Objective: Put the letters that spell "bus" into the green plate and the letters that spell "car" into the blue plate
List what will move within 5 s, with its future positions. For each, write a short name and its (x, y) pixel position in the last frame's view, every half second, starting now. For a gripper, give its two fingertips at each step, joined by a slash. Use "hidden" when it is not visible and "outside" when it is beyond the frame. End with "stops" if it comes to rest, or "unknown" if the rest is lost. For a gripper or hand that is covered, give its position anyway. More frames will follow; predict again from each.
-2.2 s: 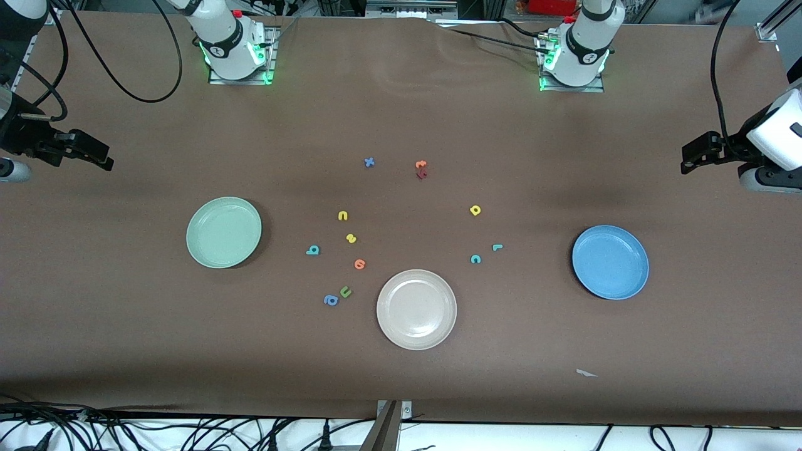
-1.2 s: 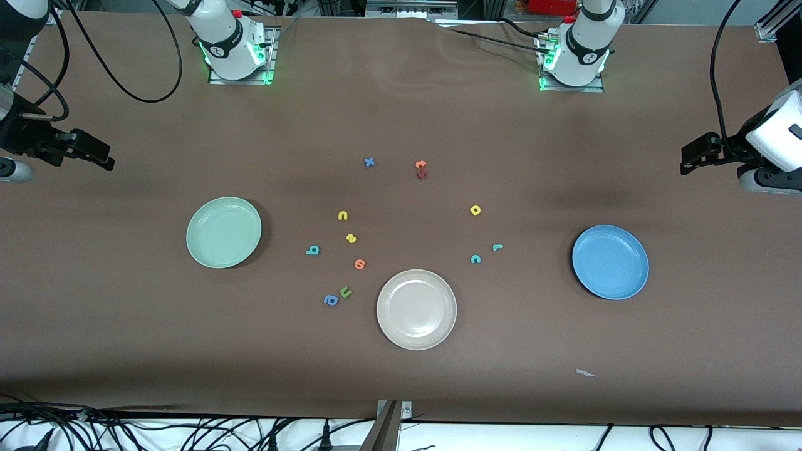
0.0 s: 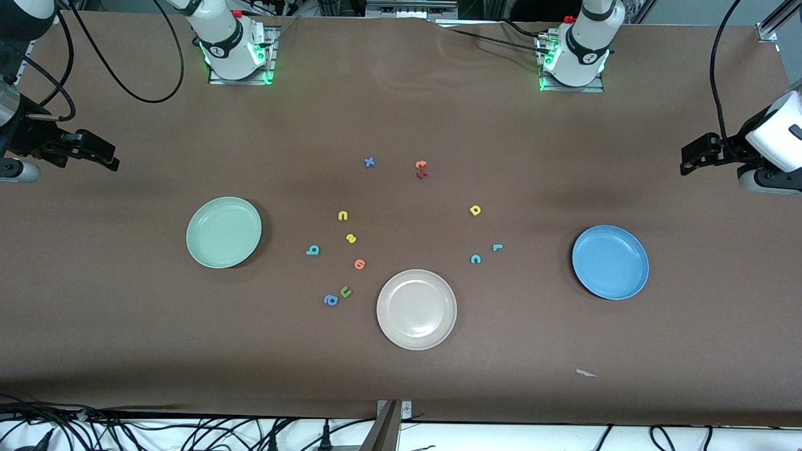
robot's right gripper: (69, 164)/(116, 167) (68, 164)/(115, 167) (68, 164)/(115, 167) (69, 163)/(116, 166) (69, 163)/(116, 166) (69, 163)/(116, 166) (76, 163)/(123, 166) (87, 165)/(134, 166) (96, 166)/(144, 165) (123, 164)/(172, 160) (143, 177)/(191, 171)

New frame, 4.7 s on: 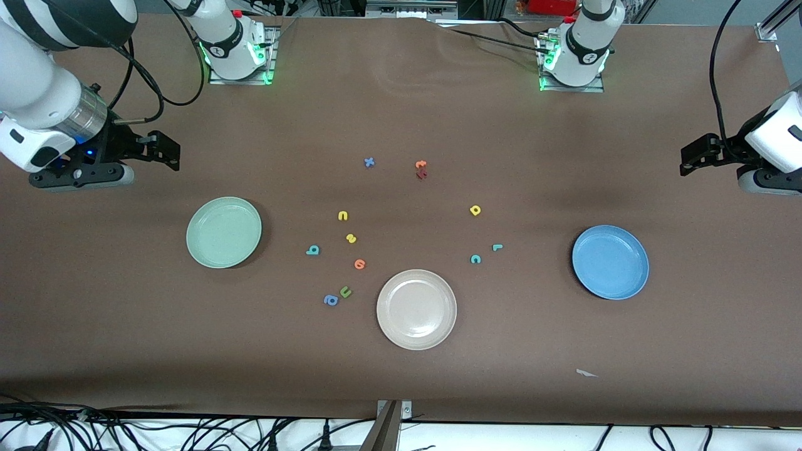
teal letter b: (313, 251) (313, 251) (313, 251) (313, 251) hidden hidden hidden hidden hidden hidden (224, 234)
robot's left gripper: (683, 171)/(735, 175) (683, 171)/(735, 175) (641, 189)/(690, 191) (541, 232)/(581, 231) (492, 231)/(527, 228) (469, 215)/(501, 213) (465, 217)/(496, 215) (462, 211)/(487, 208) (464, 211)/(481, 209) stops
robot's right gripper: (128, 171)/(175, 166) (171, 187)/(217, 179) (248, 214)/(288, 214) (277, 237)/(310, 246) (299, 250)/(319, 257) (306, 248)/(322, 254) (309, 250)/(318, 254) (260, 247)/(271, 250) (221, 235)/(232, 236) (219, 222)/(253, 226) (285, 212)/(318, 208)

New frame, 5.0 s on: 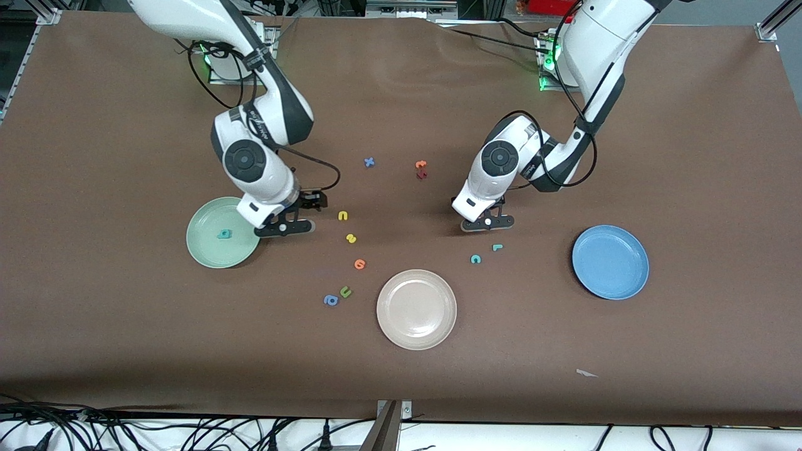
yellow letter u: (342, 215) hidden hidden hidden hidden hidden (233, 219) (233, 222) hidden (233, 222) (233, 222)
robot's left gripper: (467, 211)/(477, 210) (494, 225)/(505, 224) (565, 248)/(577, 250) (607, 258)/(622, 265) (577, 254)/(610, 268) (518, 247)/(549, 255) (486, 240)/(515, 242) (485, 240)/(512, 241) (487, 241)/(509, 241) stops
robot's right gripper: (285, 212)/(317, 208) (331, 211)/(353, 210) (328, 214)/(346, 213) (330, 216)/(347, 215) (332, 218)/(341, 217) (263, 222)/(273, 220) (220, 218)/(230, 215) (214, 218)/(246, 211) (269, 214)/(301, 212) (325, 228)/(350, 234) (335, 243)/(356, 251)

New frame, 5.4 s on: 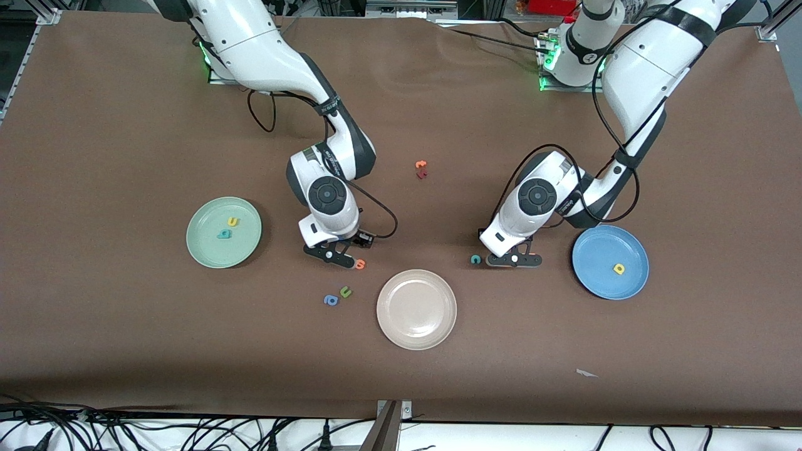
robot's left gripper: (492, 243)/(502, 243) (492, 243)/(502, 243) (497, 251)/(507, 251) (549, 260)/(559, 262) (602, 261)/(618, 267) (540, 253)/(573, 262) (476, 246)/(509, 248) (458, 256)/(488, 256) (463, 257)/(484, 257) (468, 258)/(480, 258) (477, 265)/(487, 265)
robot's right gripper: (339, 237)/(361, 244) (345, 238)/(355, 241) (308, 226)/(318, 228) (236, 227)/(247, 227) (226, 227)/(250, 226) (227, 216)/(265, 214) (178, 184)/(226, 179) (135, 162)/(187, 159) (130, 174)/(175, 177) (121, 161)/(166, 164) (107, 164)/(152, 166)

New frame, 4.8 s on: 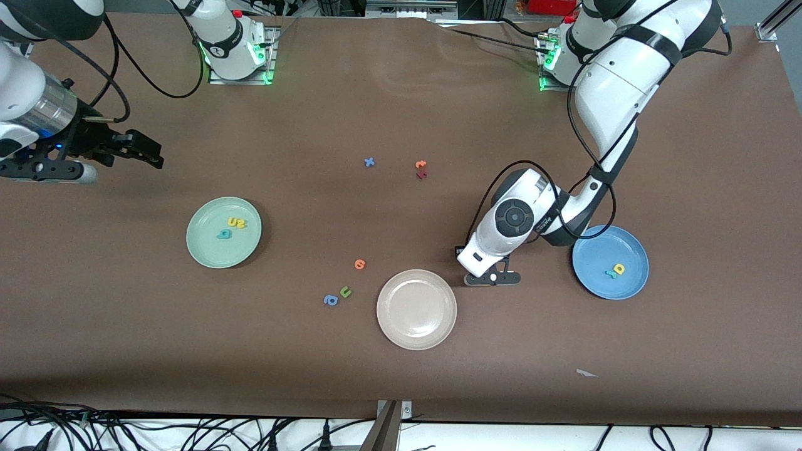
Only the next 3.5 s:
robot's left gripper: (469, 259)/(479, 258) (508, 274)/(518, 273) (576, 276)/(586, 278) (608, 273)/(630, 279) (615, 273)/(652, 282) (639, 245)/(679, 251) (665, 200)/(714, 206) (666, 197)/(714, 203)

